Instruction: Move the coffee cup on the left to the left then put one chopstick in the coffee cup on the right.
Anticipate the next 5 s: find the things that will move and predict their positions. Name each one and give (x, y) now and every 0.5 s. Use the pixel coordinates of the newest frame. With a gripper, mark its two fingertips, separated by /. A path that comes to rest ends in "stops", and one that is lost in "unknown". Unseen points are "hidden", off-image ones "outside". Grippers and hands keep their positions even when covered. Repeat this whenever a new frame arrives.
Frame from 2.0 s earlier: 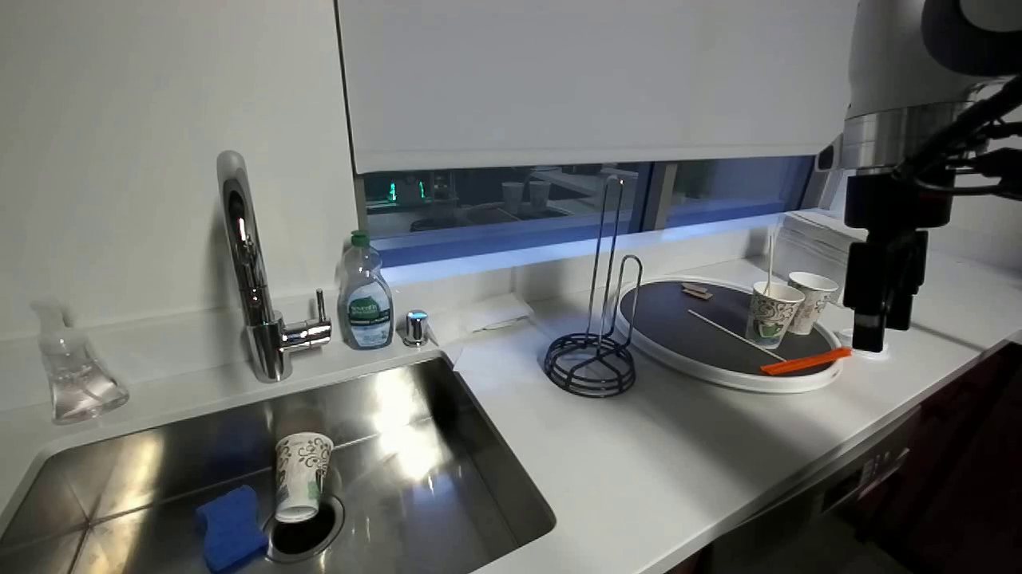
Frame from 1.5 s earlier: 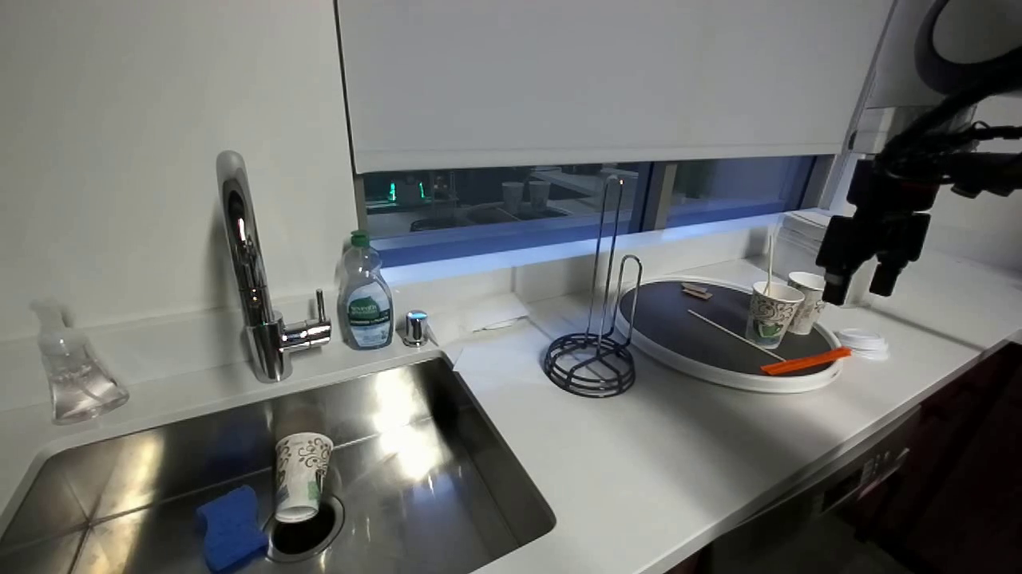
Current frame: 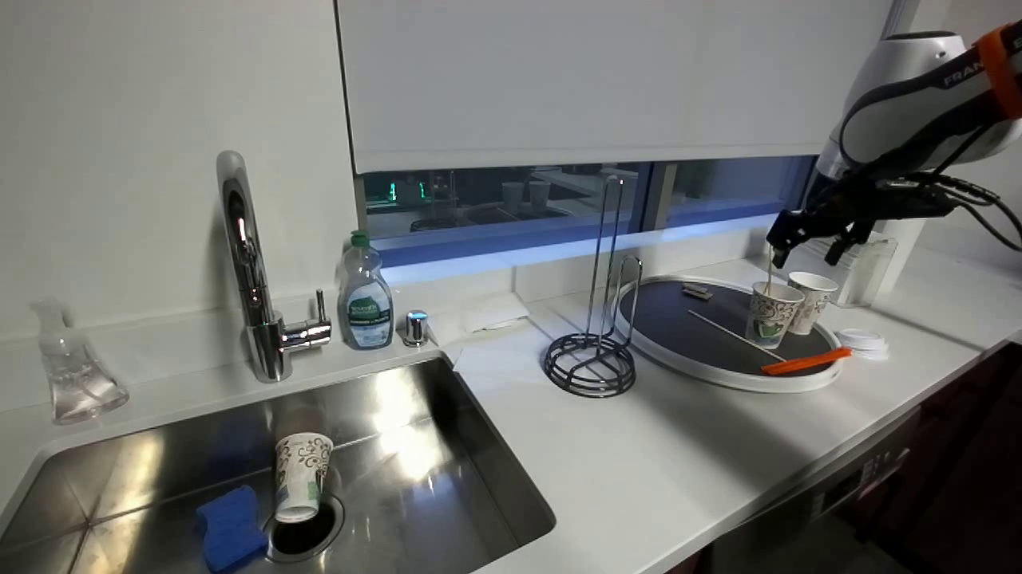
patterned paper coffee cup: (773, 314) (773, 314) (773, 314) (768, 312) (758, 305) (739, 286) (708, 291) (702, 298) stops
wooden chopstick: (770, 284) (770, 284) (770, 284) (759, 285) (747, 279) (731, 261) (699, 270) (690, 275) stops
gripper: (827, 263)/(778, 266) (805, 279)/(758, 278) (776, 287)/(743, 286) (749, 290)/(741, 290) (745, 280)/(743, 280) (726, 261)/(725, 261) (696, 269)/(694, 270) (692, 281)/(686, 283) (696, 263)/(672, 270) (746, 237)/(710, 241) (795, 272)/(755, 273)

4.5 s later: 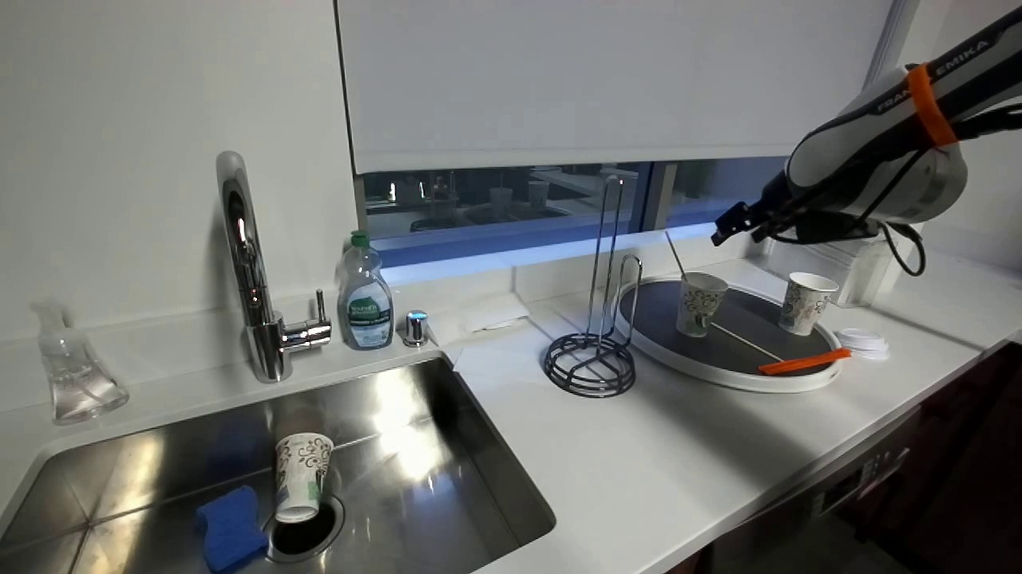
wooden chopstick: (736, 335) (736, 335) (736, 335) (736, 335) (737, 335) (739, 336) (741, 336) (747, 334) (756, 330) (778, 312) (805, 289)
gripper: (751, 239)/(714, 243) (795, 273)/(756, 275) (792, 296)/(758, 303) (779, 308)/(747, 318) (769, 323)/(739, 333) (756, 335)/(739, 341) (747, 338)/(745, 338) (750, 338)/(749, 338) (763, 329)/(761, 329) (760, 326)/(758, 326) (780, 297)/(777, 296)

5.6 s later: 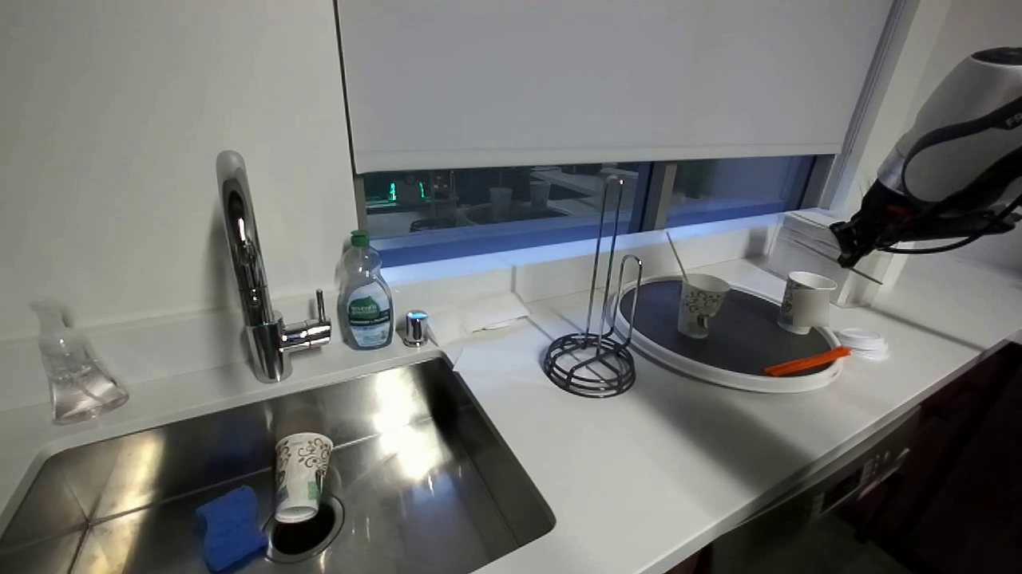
wooden chopstick: (837, 262) (845, 253) (869, 249) (875, 251) (878, 256) (876, 260) (868, 264) (857, 267) (846, 271) stops
gripper: (845, 263)/(842, 264) (855, 254)/(853, 255) (883, 246)/(882, 248) (886, 248)/(885, 249) (889, 251)/(889, 253) (886, 253)/(886, 255) (883, 260)/(884, 262) (873, 262)/(874, 265) (857, 243)/(862, 262) (836, 234)/(831, 256) (847, 233)/(821, 249)

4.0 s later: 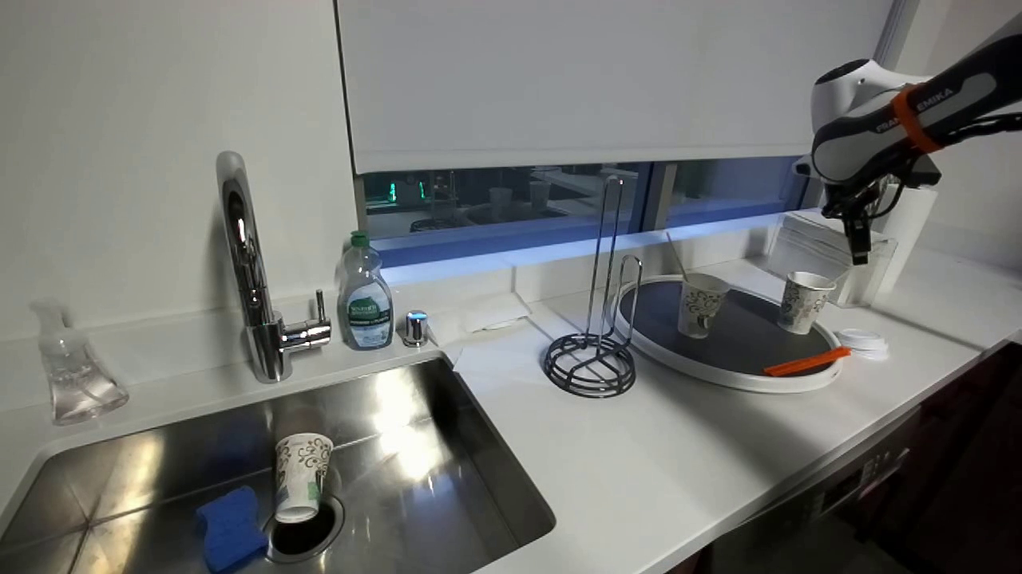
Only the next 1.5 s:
gripper: (857, 243)/(862, 262) (836, 234)/(831, 256) (847, 233)/(821, 249) (865, 253)/(822, 259)

